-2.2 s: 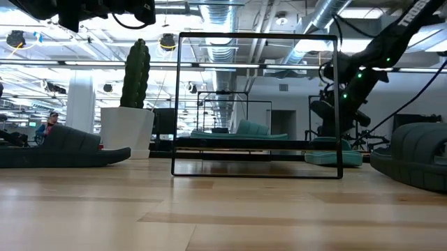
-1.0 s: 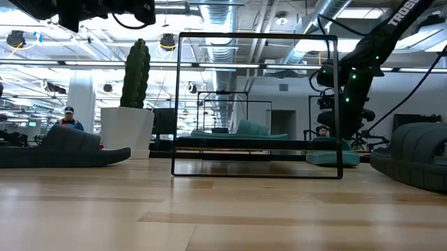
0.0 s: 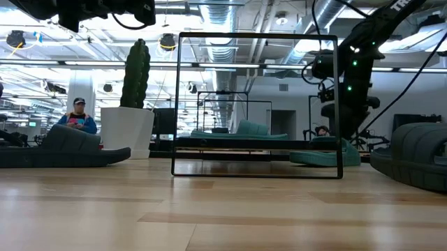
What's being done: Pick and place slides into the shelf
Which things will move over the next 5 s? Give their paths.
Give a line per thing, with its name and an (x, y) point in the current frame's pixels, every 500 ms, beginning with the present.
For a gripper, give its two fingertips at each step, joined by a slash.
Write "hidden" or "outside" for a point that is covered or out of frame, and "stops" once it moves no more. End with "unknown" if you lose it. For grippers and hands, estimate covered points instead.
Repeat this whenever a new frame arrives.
teal slide sandal: (325, 153) (325, 153) (325, 153) (325, 153) (325, 153) (325, 153) (325, 153) (325, 153) (332, 153) (337, 152) (338, 149)
robot's right gripper: (345, 140)/(349, 138) (347, 146)/(352, 145) (339, 145)/(346, 144) (339, 145)/(345, 144) (339, 147)/(344, 146) (337, 153)/(342, 151) (340, 162)/(345, 160) (345, 165)/(348, 164) (360, 153)/(360, 153) (367, 150)/(367, 150) (361, 136)/(361, 136)

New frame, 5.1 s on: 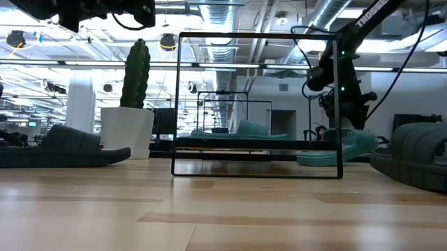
teal slide sandal: (338, 148) (340, 144) (341, 141) (345, 135) (350, 125) (358, 116) (353, 101) (349, 101) (364, 125) (381, 141) (381, 141)
robot's right gripper: (361, 133)/(361, 133) (362, 122)/(362, 122) (364, 118)/(364, 118) (363, 102)/(363, 102) (361, 85)/(361, 85) (360, 70)/(360, 70) (356, 54)/(356, 54) (344, 32)/(344, 32) (336, 19)/(336, 19) stops

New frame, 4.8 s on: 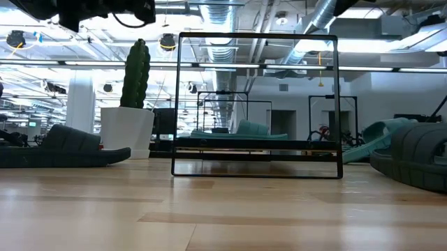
robot's left gripper: outside outside (245, 24)/(246, 23) (234, 20)/(233, 18) outside outside outside stops
robot's right gripper: (334, 17)/(334, 17) (334, 17)/(334, 17) (336, 19)/(336, 19) (328, 50)/(328, 50) (349, 69)/(349, 69) (371, 98)/(370, 98) (373, 120)/(369, 119) (370, 142)/(365, 140) (360, 148)/(357, 146) (370, 161)/(367, 158) (366, 166)/(364, 162)

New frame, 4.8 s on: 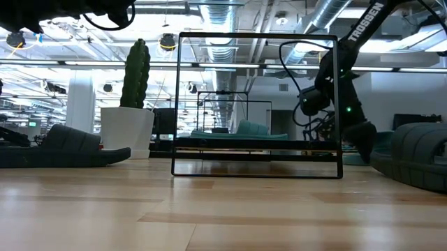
teal slide sandal: (380, 149) (381, 149) (382, 148) (371, 134) (357, 118) (343, 101) (321, 89) (303, 80) (297, 78) (292, 92) (280, 100)
robot's right gripper: (369, 165)/(366, 160) (373, 169)/(372, 168) (370, 160)/(370, 159) (362, 147)/(362, 146) (353, 105)/(353, 105) (323, 81)/(323, 81) (291, 70)/(291, 70) (278, 46)/(279, 46) (275, 38)/(275, 38) (264, 58)/(264, 58) (258, 62)/(258, 63)

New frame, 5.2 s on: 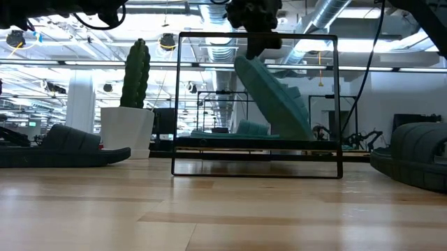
teal slide sandal: (275, 100) (265, 97) (260, 96) (257, 96) (254, 95) (255, 96) (225, 129) (225, 129) (225, 129) (226, 129) (230, 129)
robot's left gripper: outside outside outside outside outside outside outside (140, 3)/(137, 0) (151, 56)/(151, 56) (139, 87)/(140, 87) (150, 120)/(150, 120)
robot's right gripper: (251, 61)/(251, 61) (241, 58)/(241, 58) (238, 58)/(238, 58) (234, 59)/(234, 59) (231, 57)/(232, 58) (231, 57)/(233, 59) (228, 55)/(232, 60) (245, 63)/(246, 64) (262, 26)/(262, 26) (297, 7)/(297, 7) (308, 30)/(308, 30)

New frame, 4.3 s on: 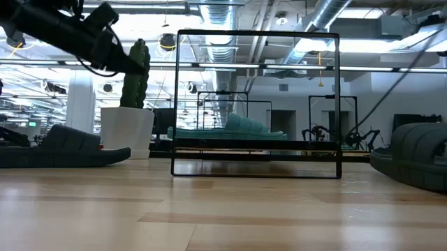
teal slide sandal: (225, 129) (229, 129) (232, 129) (236, 130) (240, 129) stops
robot's left gripper: (146, 73)/(146, 73) (139, 110)/(139, 110) (166, 131)/(166, 131) (178, 132)/(178, 132) (183, 126)/(183, 126) (182, 127)/(182, 127) (181, 129)/(181, 129) (185, 125)/(185, 125) (182, 128)/(182, 128) (187, 124)/(187, 124) (182, 128)/(182, 128)
robot's right gripper: outside (307, 23)/(307, 23) (307, 29)/(307, 29) stops

